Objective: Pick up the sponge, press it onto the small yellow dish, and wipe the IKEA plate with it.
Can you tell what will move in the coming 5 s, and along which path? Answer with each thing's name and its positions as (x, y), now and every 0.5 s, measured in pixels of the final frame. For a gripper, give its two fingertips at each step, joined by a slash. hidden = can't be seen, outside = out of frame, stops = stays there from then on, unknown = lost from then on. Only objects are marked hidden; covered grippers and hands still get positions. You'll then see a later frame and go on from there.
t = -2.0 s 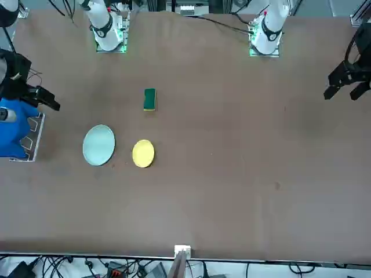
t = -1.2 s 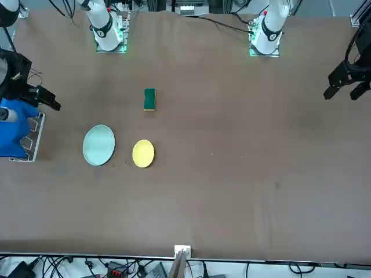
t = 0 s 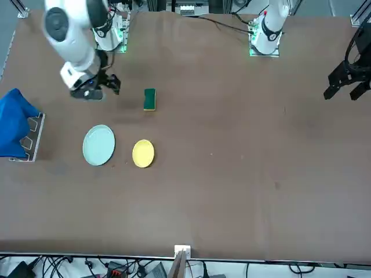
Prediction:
left gripper: (103, 93)/(118, 93) (117, 97)/(131, 98) (136, 102)/(148, 103) (144, 100)/(156, 101) (146, 100)/(157, 100) (146, 100)/(158, 100) (146, 100)/(158, 100) (146, 100)/(157, 100) (146, 100)/(156, 101) stops

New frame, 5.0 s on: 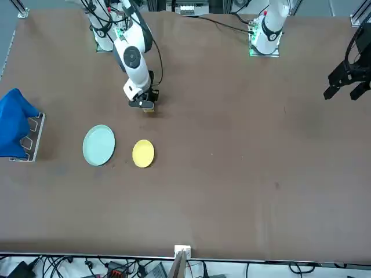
green and yellow sponge: (150, 101) (145, 109) (140, 117) (134, 132) (136, 137) (137, 140) (139, 142) (140, 147) (142, 150) stops
left gripper: (146, 101)/(154, 101) (141, 109)/(149, 109) (136, 116)/(144, 117) (130, 130)/(139, 131) (132, 136)/(141, 136) (133, 139)/(142, 140) (134, 142)/(143, 142) (136, 147)/(145, 147) (138, 150)/(146, 150) stops

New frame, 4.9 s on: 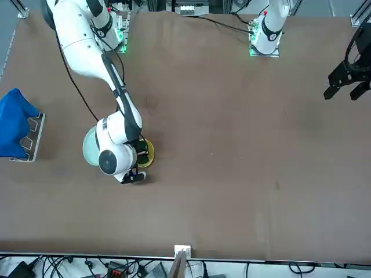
green and yellow sponge: (143, 152) (143, 152) (143, 152) (143, 152) (143, 153) (142, 152) (133, 148) (116, 146) (109, 143) (103, 139) (101, 138)
left gripper: (139, 152)/(147, 152) (139, 152)/(147, 152) (139, 153)/(147, 152) (139, 153)/(147, 152) (139, 153)/(148, 153) (138, 152)/(147, 152) (129, 147)/(138, 146) (112, 146)/(120, 145) (105, 142)/(114, 141) (99, 138)/(108, 138) (97, 137)/(105, 137)

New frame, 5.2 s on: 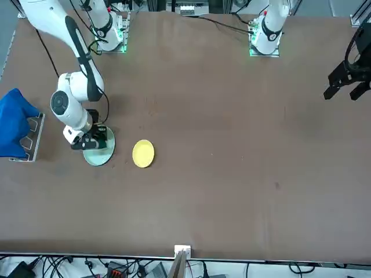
green and yellow sponge: (101, 139) (95, 139) (93, 142) (96, 146) (99, 151) (102, 151) (104, 148) (105, 142) (100, 137) (94, 139) (97, 144)
left gripper: (97, 138)/(106, 138) (91, 138)/(100, 138) (89, 141)/(98, 141) (92, 145)/(101, 145) (95, 150)/(103, 150) (98, 151)/(106, 150) (100, 147)/(109, 146) (101, 141)/(109, 140) (96, 137)/(105, 136) (90, 139)/(99, 137) (93, 144)/(102, 142)

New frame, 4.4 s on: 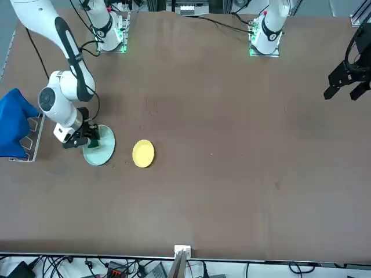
green and yellow sponge: (93, 138) (96, 143) (99, 148) (102, 149) (103, 145) (104, 141) (93, 140) (91, 143) (93, 150) (102, 149) (112, 137)
left gripper: (89, 138)/(98, 136) (92, 143)/(101, 141) (95, 148)/(104, 146) (97, 148)/(107, 147) (99, 144)/(108, 143) (100, 140)/(110, 139) (89, 140)/(99, 138) (87, 142)/(96, 141) (89, 150)/(99, 149) (98, 148)/(107, 147) (108, 136)/(117, 135)

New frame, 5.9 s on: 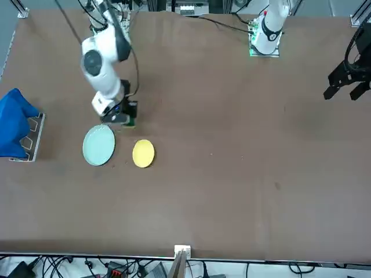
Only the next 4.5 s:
green and yellow sponge: (130, 116) (144, 108) (151, 103) stops
left gripper: (126, 114)/(134, 114) (140, 106)/(148, 106) (147, 101)/(156, 101) (147, 101)/(157, 102) (146, 102)/(158, 102) (146, 102)/(159, 102) (146, 103)/(159, 104) (139, 105)/(154, 106) (118, 111)/(135, 114) (88, 119)/(108, 123)

